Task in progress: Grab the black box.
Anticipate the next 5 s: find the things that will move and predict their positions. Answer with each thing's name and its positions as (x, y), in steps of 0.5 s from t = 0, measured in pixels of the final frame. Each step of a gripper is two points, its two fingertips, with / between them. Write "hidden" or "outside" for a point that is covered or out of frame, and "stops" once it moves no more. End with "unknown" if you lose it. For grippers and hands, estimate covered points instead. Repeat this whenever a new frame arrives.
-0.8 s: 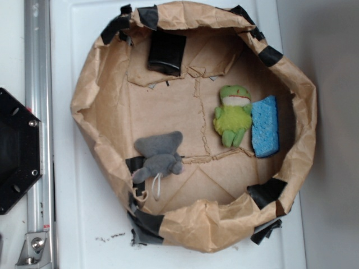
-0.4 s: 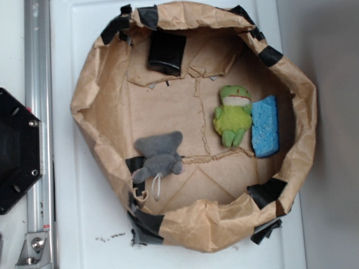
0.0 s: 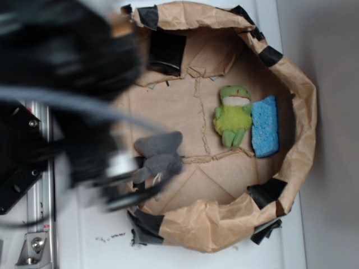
robot gripper: (48, 98)/(73, 87) (130, 84)/(155, 64) (154, 85)/(179, 63) (157, 112)/(191, 102) (144, 94)/(182, 92) (137, 81)/(177, 81) (142, 77)/(182, 78) (145, 64)/(188, 68) (145, 55)/(188, 61) (145, 53)/(187, 61) (146, 52)/(185, 61)

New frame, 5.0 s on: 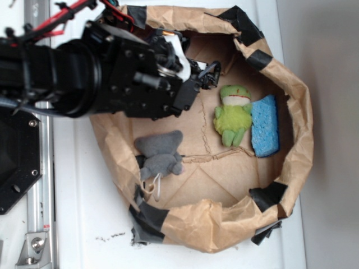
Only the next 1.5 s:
robot gripper: (146, 52)/(185, 61) (149, 52)/(183, 59) (145, 53)/(178, 53) (143, 55)/(169, 41)

